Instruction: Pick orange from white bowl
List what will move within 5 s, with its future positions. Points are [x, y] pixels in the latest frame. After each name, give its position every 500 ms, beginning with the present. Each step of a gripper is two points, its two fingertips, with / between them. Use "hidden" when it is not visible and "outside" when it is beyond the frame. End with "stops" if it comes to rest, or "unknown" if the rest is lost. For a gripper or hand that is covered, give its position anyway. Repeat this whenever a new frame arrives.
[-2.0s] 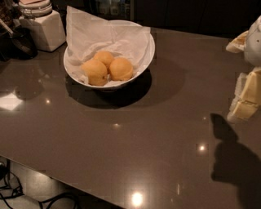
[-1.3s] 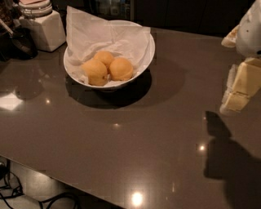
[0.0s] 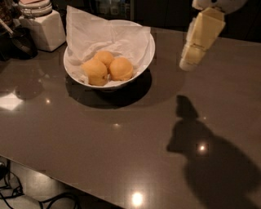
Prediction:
robot gripper: [186, 68]/[195, 7] [166, 57]/[175, 2] [149, 52]/[157, 1] [133, 48]/[140, 1] [123, 49]/[128, 6] [117, 54]/[123, 13] [114, 58]/[121, 19] [114, 61]/[121, 23] [115, 63]/[122, 27] [116, 66]/[123, 30] [117, 68]/[123, 33]

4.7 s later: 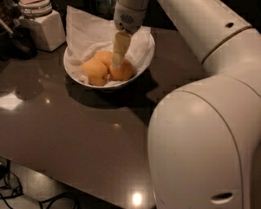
robot gripper: [116, 67]/[123, 31] [117, 69]/[124, 34] [118, 71]/[124, 38] [120, 72]/[126, 39] [119, 73]/[125, 41] [118, 75]/[124, 44] [118, 77]/[124, 46] [120, 79]/[125, 49] [120, 82]/[125, 56] [121, 82]/[125, 61] [122, 80]/[125, 60]

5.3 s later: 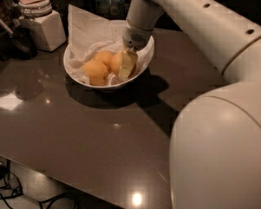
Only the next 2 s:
orange: [124, 64] [128, 55] [131, 55] [134, 59] [136, 64]
robot gripper: [123, 78]/[126, 58] [128, 72]/[129, 49] [130, 73]/[131, 49] [131, 80]/[132, 53] [133, 86]/[133, 57]

